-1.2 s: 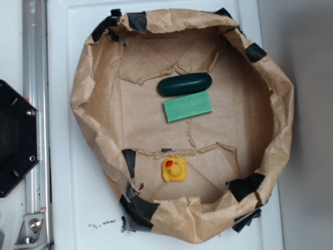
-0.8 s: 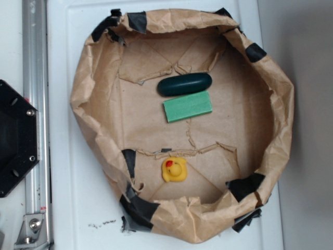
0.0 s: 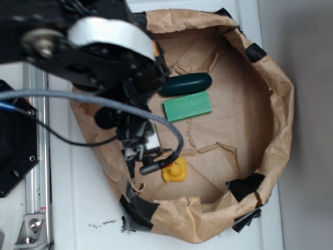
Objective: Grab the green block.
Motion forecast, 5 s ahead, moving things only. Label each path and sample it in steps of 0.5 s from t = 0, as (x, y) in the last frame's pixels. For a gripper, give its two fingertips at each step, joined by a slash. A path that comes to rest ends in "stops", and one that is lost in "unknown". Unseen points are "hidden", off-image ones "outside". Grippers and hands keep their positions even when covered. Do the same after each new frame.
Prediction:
green block: (188, 107) (188, 107) (197, 107) (213, 109) (220, 110) (219, 109) (218, 109) (217, 108) hidden hidden (218, 104)
dark green oblong capsule: (185, 84) (185, 84) (197, 83) (215, 81) (222, 80) (223, 77) (225, 72) (227, 67) (225, 66) (220, 66) (219, 66)
yellow rubber duck: (174, 169) (175, 169) (182, 171) (187, 173) (186, 173) (186, 173) (186, 173) (186, 173) (185, 174) (183, 176) (182, 177)
black robot gripper: (152, 147)/(136, 74) (157, 154)/(146, 85) (173, 156)/(167, 85) (187, 151)/(188, 81) (187, 145)/(192, 75) (191, 142)/(197, 72) (200, 144)/(208, 74) (209, 146)/(219, 77) (204, 149)/(217, 80) (194, 152)/(207, 81) (194, 151)/(209, 81)

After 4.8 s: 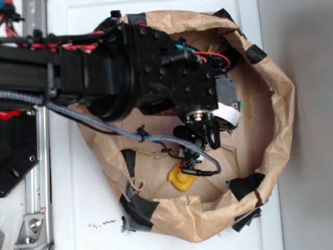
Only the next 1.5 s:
black robot gripper: (188, 153)/(202, 82) (200, 147)/(218, 78) (208, 138)/(228, 71) (207, 122)/(225, 60)

